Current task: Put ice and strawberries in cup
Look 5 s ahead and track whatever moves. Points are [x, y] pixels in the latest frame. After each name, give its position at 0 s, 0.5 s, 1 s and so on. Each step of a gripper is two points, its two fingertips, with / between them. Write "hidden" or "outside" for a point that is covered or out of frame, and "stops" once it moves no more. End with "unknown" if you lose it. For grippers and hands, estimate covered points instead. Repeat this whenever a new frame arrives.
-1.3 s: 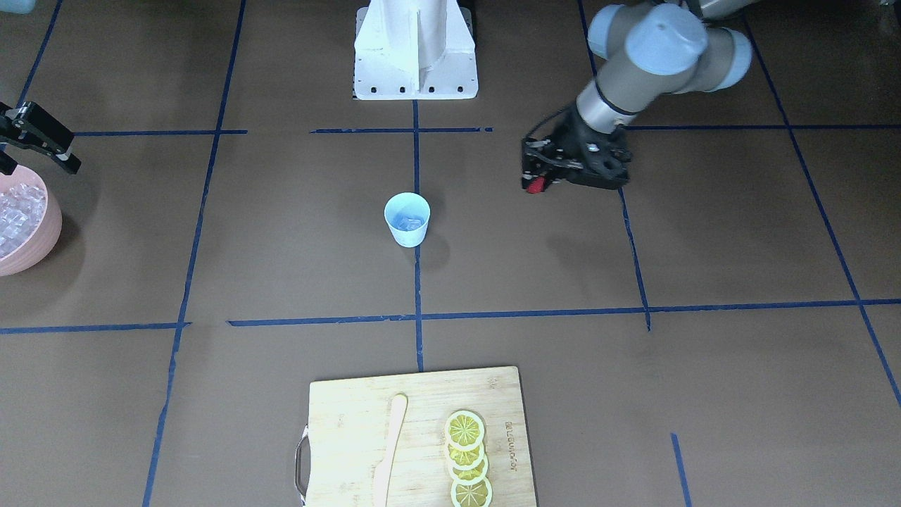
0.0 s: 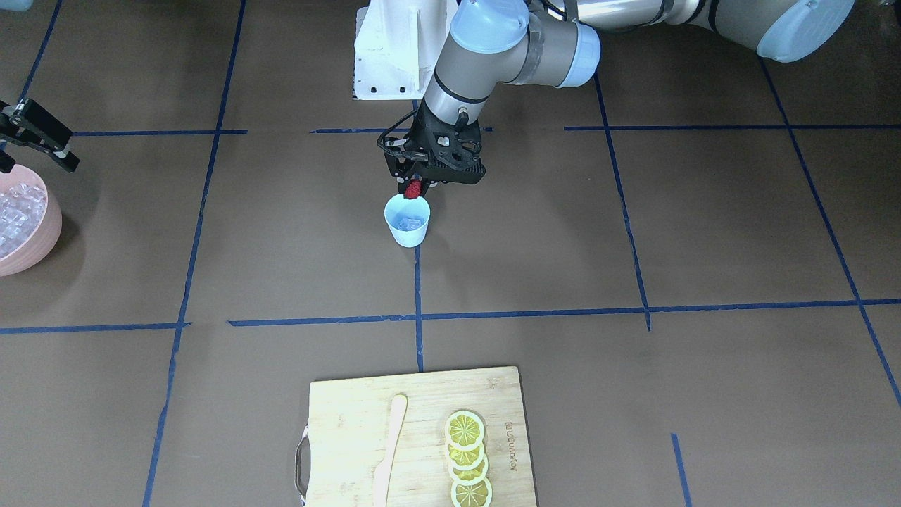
red strawberry: [412, 189] [411, 199] [410, 210] stops
right gripper: [401, 192]/[422, 194] [433, 193]/[464, 197] [465, 194]/[505, 200] [481, 194]/[527, 201] outside outside outside outside outside outside outside

